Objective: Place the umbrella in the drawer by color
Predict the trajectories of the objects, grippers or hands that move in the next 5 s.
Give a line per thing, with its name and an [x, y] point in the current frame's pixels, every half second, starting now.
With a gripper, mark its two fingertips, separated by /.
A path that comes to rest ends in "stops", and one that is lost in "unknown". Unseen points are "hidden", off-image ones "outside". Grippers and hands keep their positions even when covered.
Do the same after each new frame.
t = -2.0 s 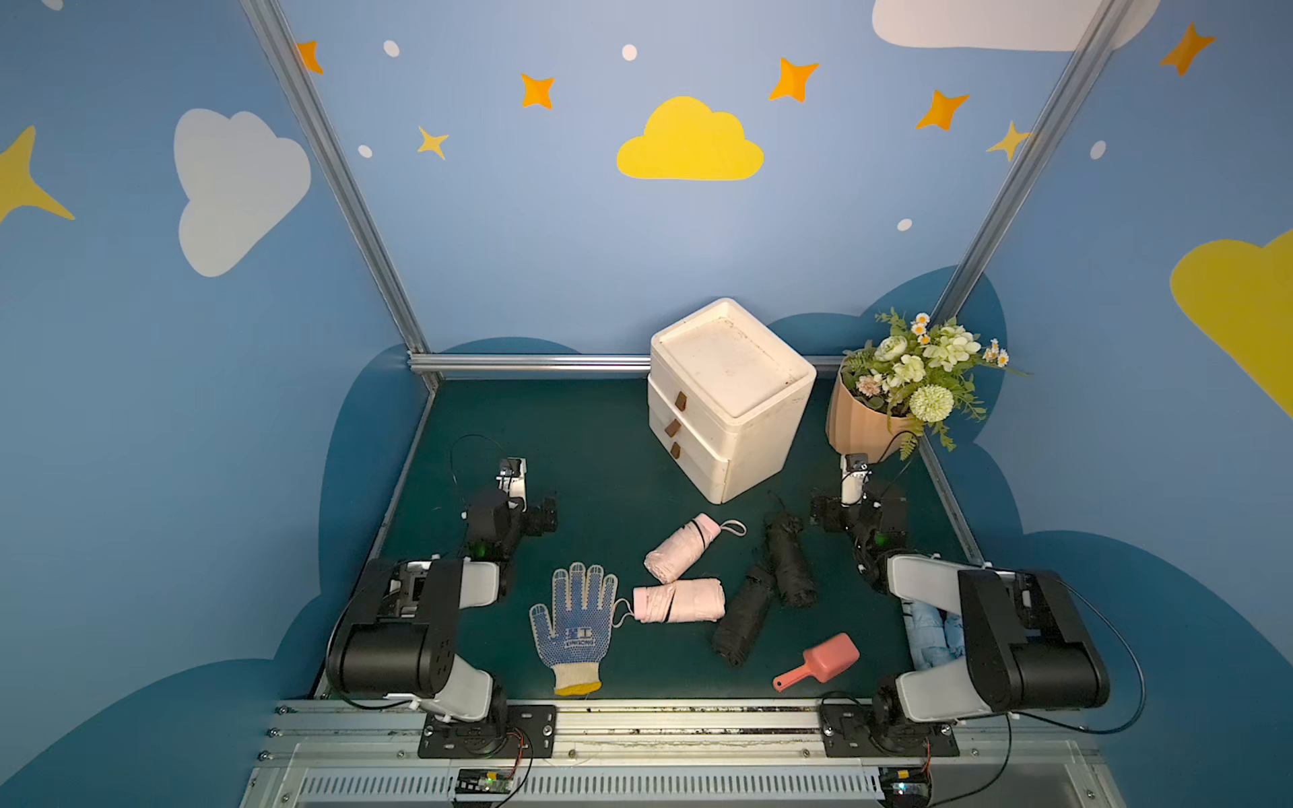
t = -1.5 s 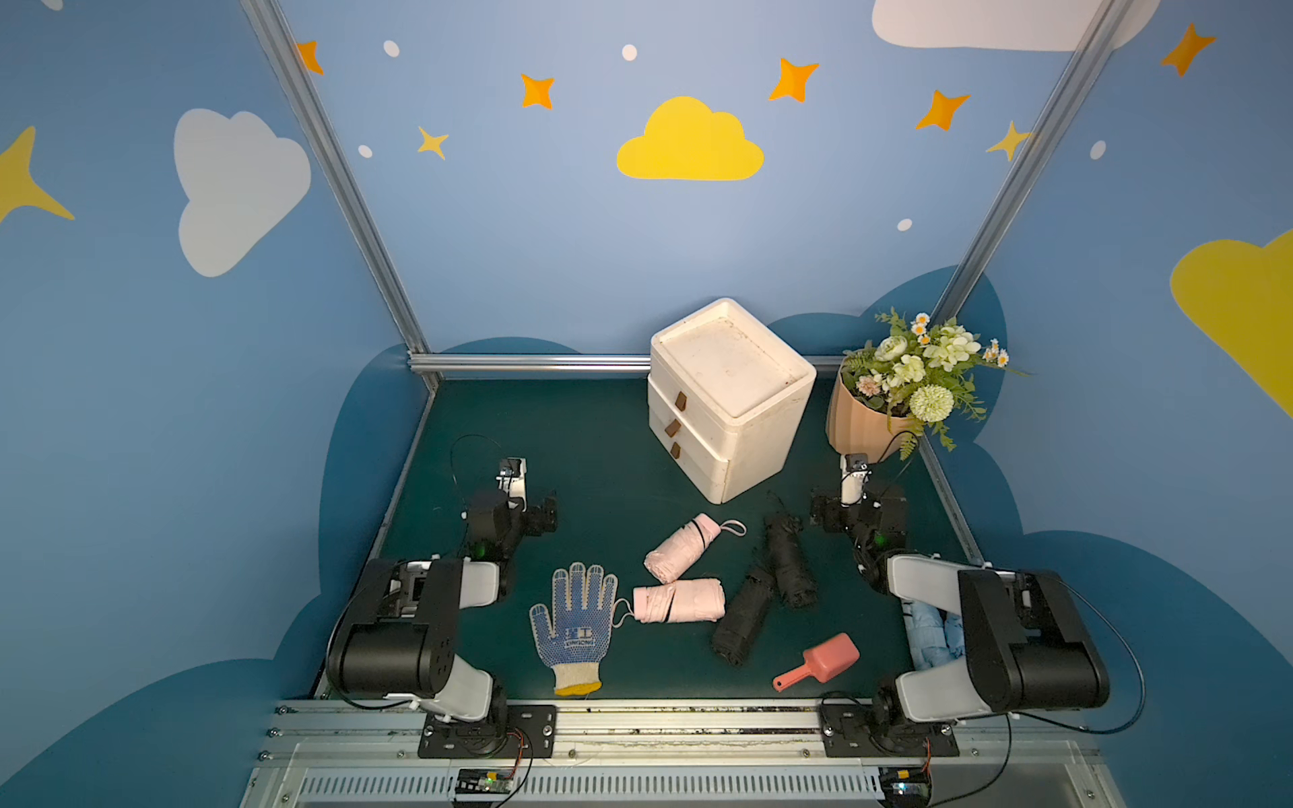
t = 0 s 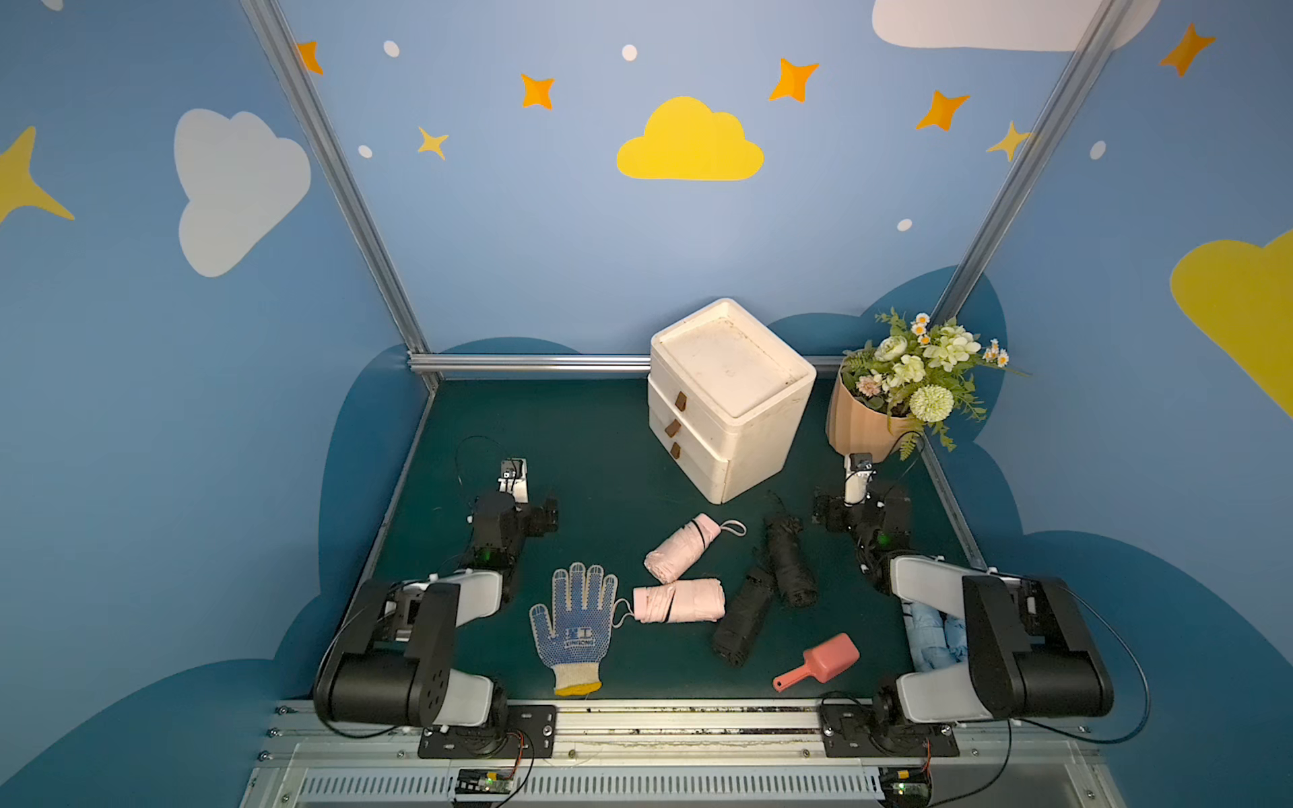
white drawer cabinet: [729, 400] [729, 400] [729, 400] [729, 400] [682, 409] stops
white drawer with brown tab: [715, 394] [715, 394] [715, 394] [715, 394] [677, 413] stops
white drawer with brown tab: [709, 424] [709, 424] [709, 424] [709, 424] [675, 443] stops
left gripper: [554, 503]/[554, 529] [533, 473]/[546, 499] [539, 473]/[550, 503] [542, 473]/[552, 503] [557, 458]/[565, 488] [602, 371]/[607, 405] [628, 351]/[630, 384] [638, 377]/[634, 405] [631, 398]/[627, 427] [616, 403]/[610, 431] [604, 377]/[599, 404]
right gripper: [816, 497]/[818, 525] [871, 420]/[855, 446] [806, 364]/[790, 392] [768, 372]/[764, 400] [747, 360]/[745, 392] [727, 368]/[732, 403] [709, 418]/[725, 457] [675, 482]/[691, 516] [670, 457]/[680, 491] stops

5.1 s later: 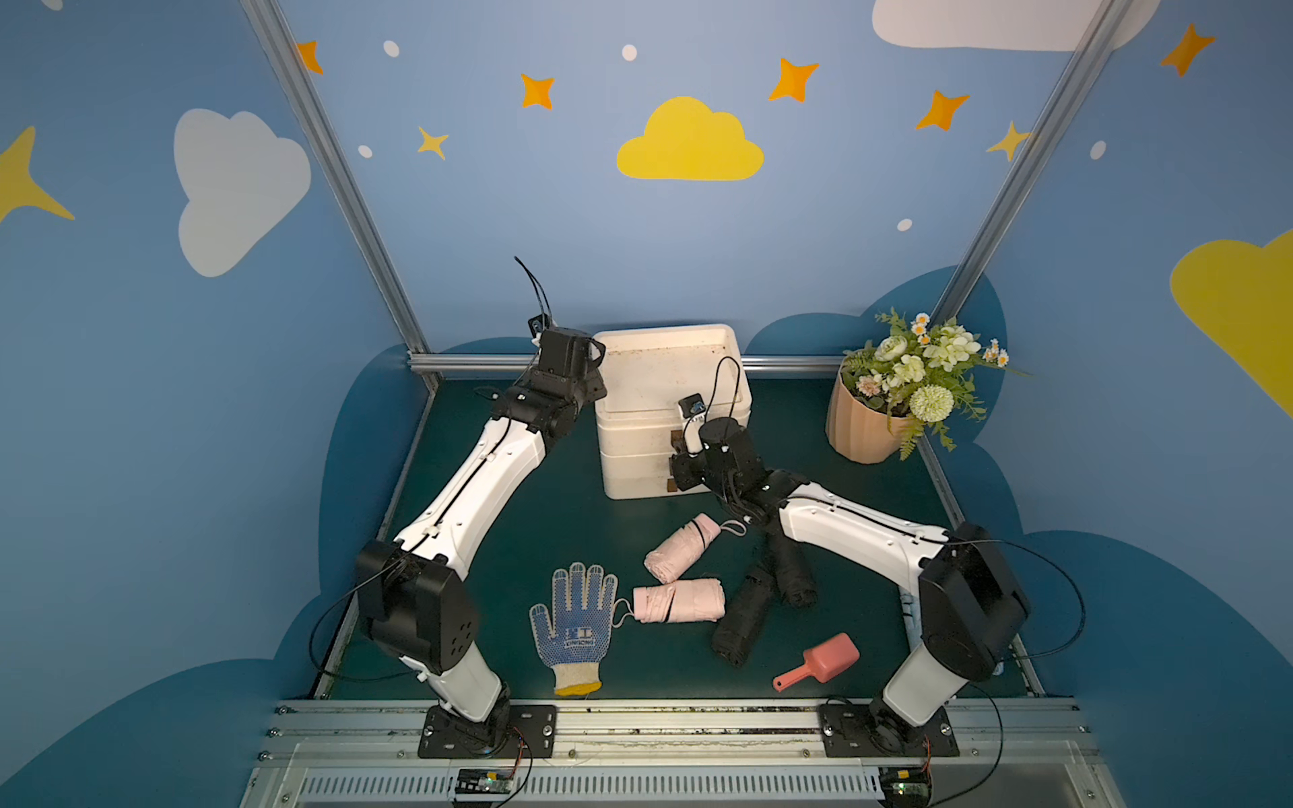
white drawer with brown tab: [675, 418] [676, 426] [679, 454] [681, 461] stops
black folded umbrella: [790, 558] [790, 558] [790, 558] [790, 558] [790, 558] [790, 558] [790, 558] [786, 533] [832, 503] [795, 488] [739, 532]
left gripper: [602, 374]/[598, 400] [620, 361]/[618, 387] [626, 364]/[622, 392] [623, 364]/[619, 392] [617, 371]/[614, 399] [626, 430]/[612, 471] [630, 477]/[614, 515] [636, 481]/[618, 519] [653, 486]/[639, 525] [689, 492]/[714, 528] [743, 488]/[745, 544]
right gripper: [673, 457]/[679, 487] [681, 463]/[686, 485] [689, 500]/[695, 514] [696, 510]/[703, 528] [733, 533]/[749, 575] [774, 564]/[790, 602] [776, 568]/[796, 596] [776, 541]/[796, 566] [820, 526]/[841, 535] [783, 535]/[812, 524] [736, 572]/[760, 545]

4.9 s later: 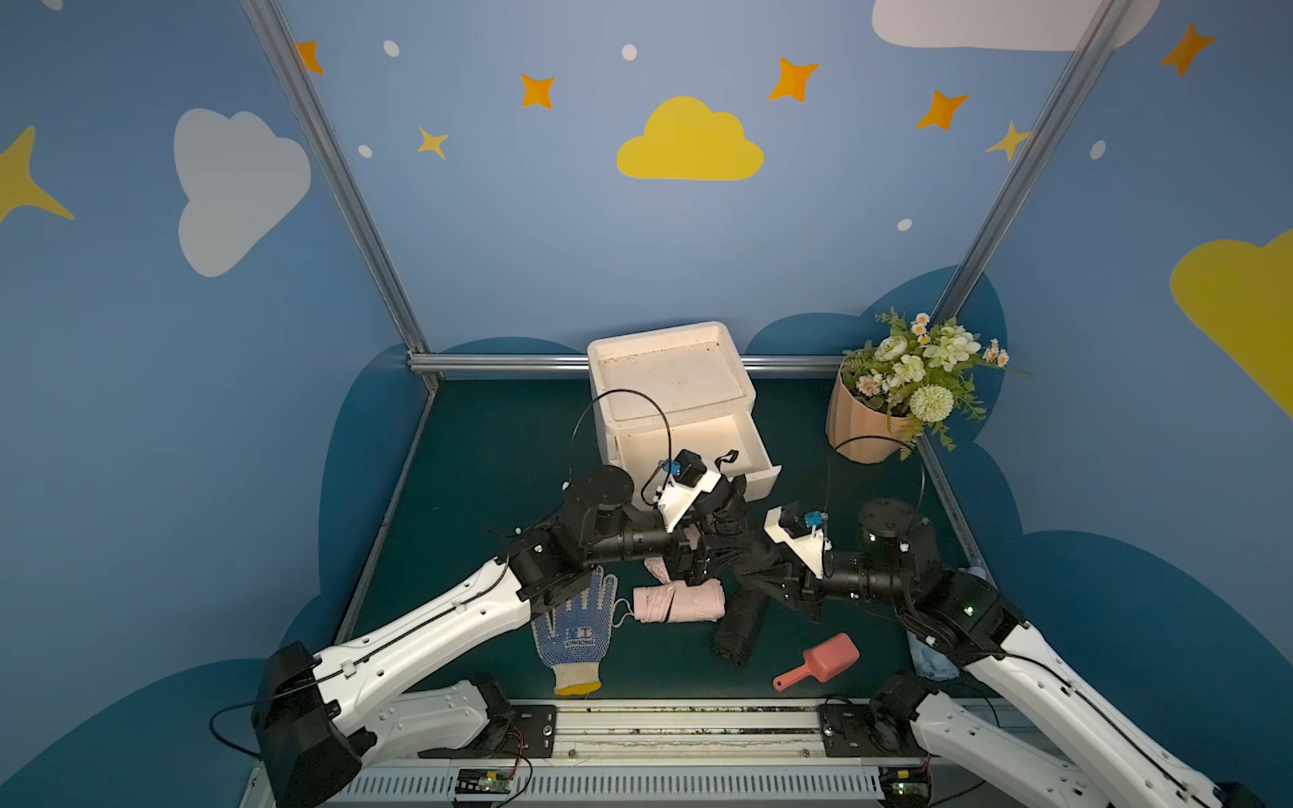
black folded umbrella: [739, 533] [738, 527] [708, 463] [709, 438] [723, 452] [707, 461] [695, 469] stops
left gripper: [743, 487]/[746, 545] [740, 493]/[741, 533] [698, 429]/[711, 473] [695, 408]/[713, 461] [721, 416]/[739, 467] [691, 434]/[719, 477] [681, 465]/[692, 504] [679, 494]/[663, 535] [671, 507]/[655, 549] stops
right gripper: [735, 572]/[760, 545] [738, 576]/[766, 539] [761, 563]/[796, 579] [768, 560]/[806, 604] [768, 549]/[804, 596] [756, 549]/[788, 592] [761, 581]/[781, 617] [757, 602]/[771, 637] [737, 598]/[750, 638] [737, 604]/[756, 636] [756, 602]/[776, 626]

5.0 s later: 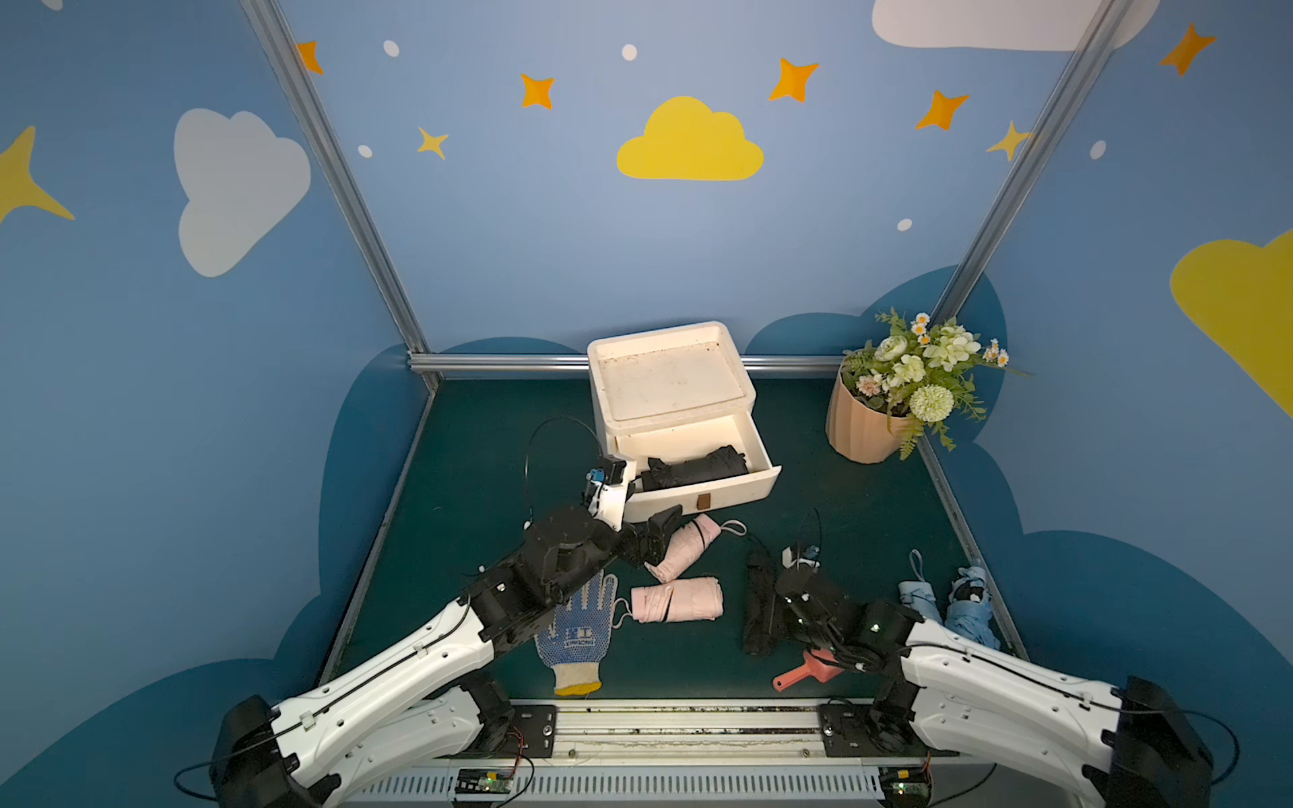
black folded umbrella: [762, 602] [749, 556] [737, 538] [727, 539] [719, 535] [713, 506] [681, 448] [693, 442] stops
left gripper: [681, 507]/[665, 549] [679, 495]/[701, 538] [695, 500]/[723, 538] [722, 515]/[735, 547] [741, 522]/[742, 549] [722, 492]/[720, 520] [675, 436]/[681, 473] [687, 432]/[689, 471] [707, 428]/[705, 459] [681, 432]/[679, 471] [640, 414]/[634, 454]
right gripper: [756, 602]/[776, 626] [754, 576]/[773, 571] [746, 565]/[763, 545] [733, 563]/[747, 539] [728, 564]/[744, 530] [750, 570]/[780, 513] [760, 560]/[792, 501] [758, 562]/[788, 505] [756, 560]/[788, 505] [746, 535]/[772, 493] [723, 523]/[743, 562]

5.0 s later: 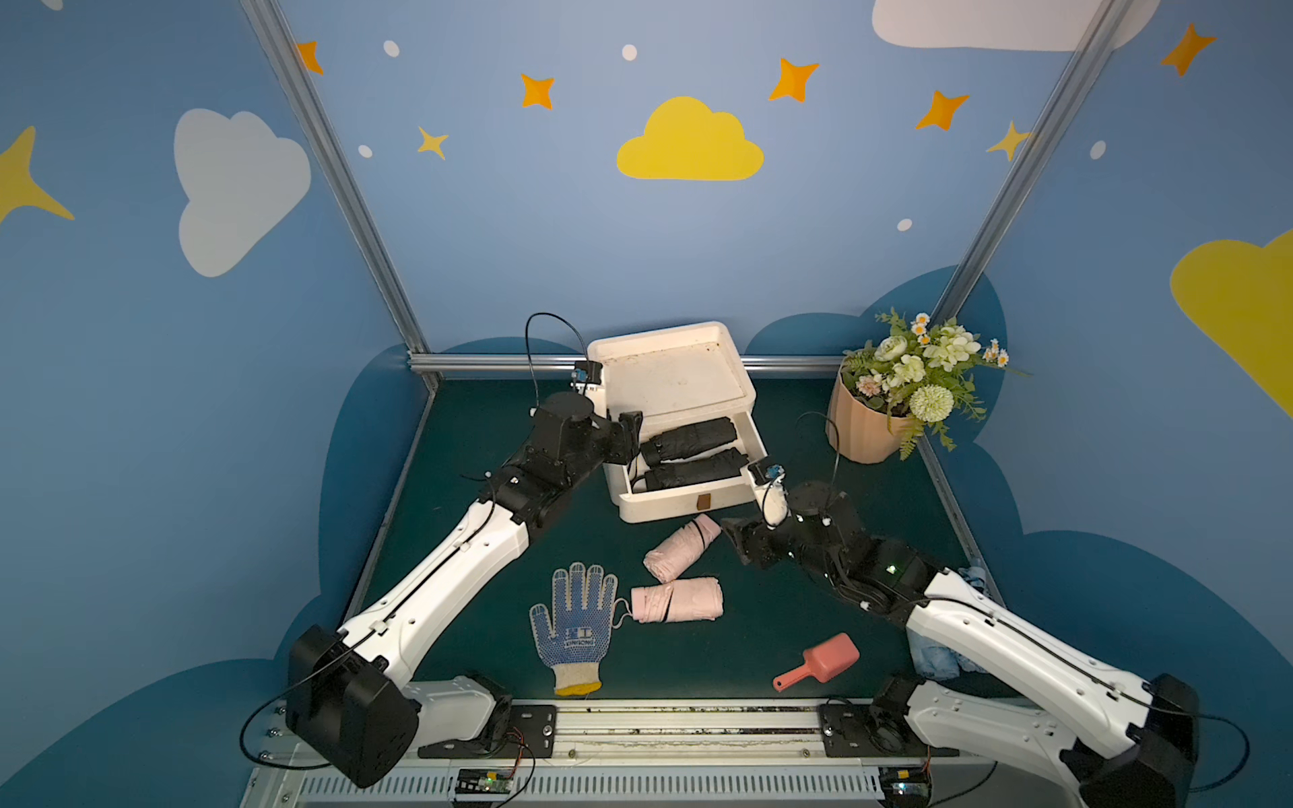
white drawer with brown tab: [689, 465] [689, 465] [689, 465] [692, 452] [687, 439] [678, 427] [669, 414] stops
black folded umbrella: [693, 471] [693, 471] [693, 471] [696, 457] [691, 443] [681, 432] [671, 420] hidden hidden hidden hidden
left gripper: [640, 414]/[634, 454] [622, 376]/[624, 414] [634, 379]/[634, 414] [639, 381]/[640, 415] [636, 375]/[637, 408] [629, 363]/[628, 395] [622, 351]/[618, 382] [622, 364]/[618, 390] stops
right gripper: [723, 523]/[743, 562] [703, 517]/[723, 553] [698, 509]/[710, 547] [701, 494]/[711, 531] [699, 477]/[709, 514] [693, 462]/[703, 500] [687, 446]/[697, 485] [673, 434]/[681, 473] [683, 461]/[691, 493] [679, 473]/[685, 489] [683, 481]/[689, 497]

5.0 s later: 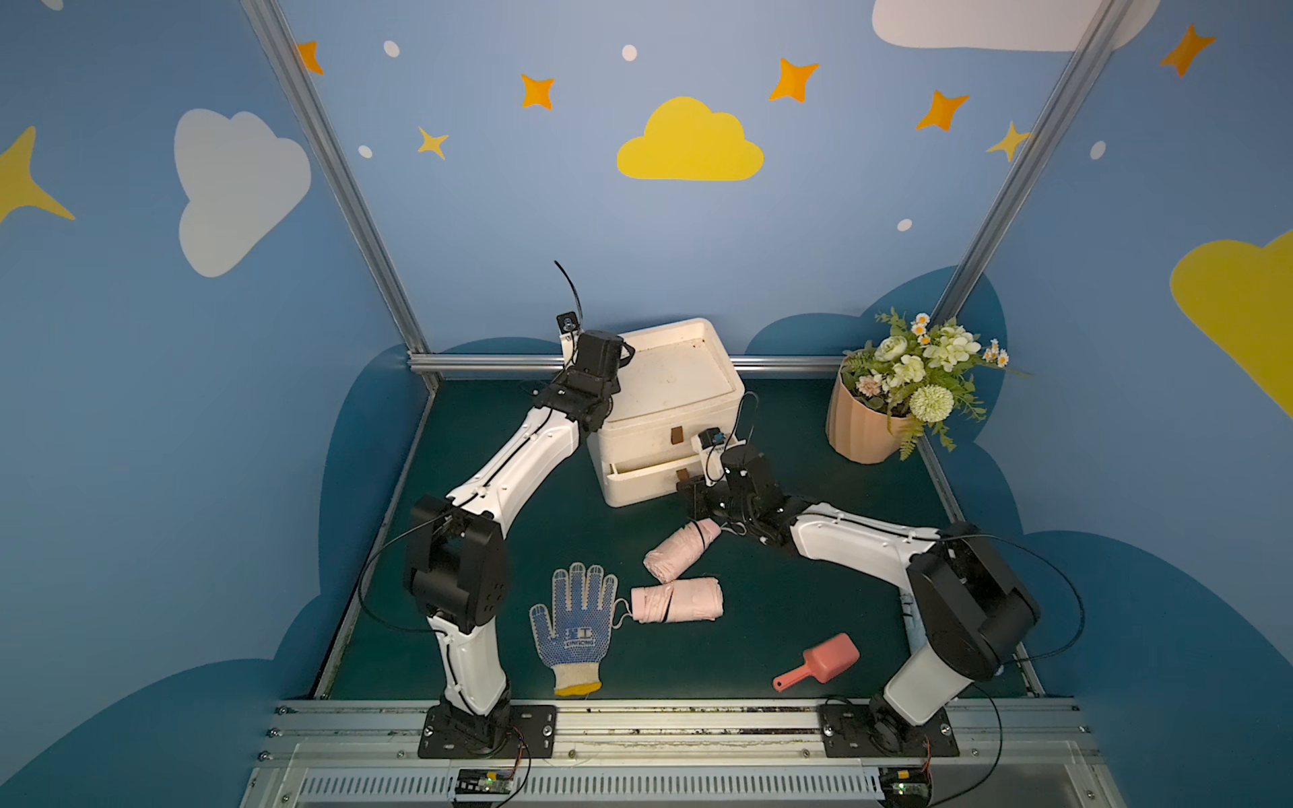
white drawer with brown tab: [669, 454] [681, 489] stops
light blue folded umbrella: [927, 628] [927, 628] [927, 628] [927, 628] [927, 628] [913, 618] [864, 577] [856, 574] [835, 568] [805, 530] [760, 503]
left gripper: [618, 372]/[614, 398] [618, 372]/[614, 398] [616, 372]/[614, 398] [614, 394]/[616, 428] [640, 440]/[632, 477] [656, 454]/[644, 493] [652, 456]/[642, 494] [650, 461]/[639, 499] [658, 465]/[644, 502] [681, 474]/[660, 509] [721, 487]/[689, 519]
right gripper: [683, 481]/[689, 497] [693, 527]/[699, 541] [705, 535]/[717, 570] [843, 533]/[838, 566] [895, 570]/[921, 608] [888, 581]/[923, 609] [843, 553]/[881, 595] [841, 553]/[874, 592] [830, 553]/[850, 583] [804, 528]/[819, 553] [764, 509]/[782, 525]

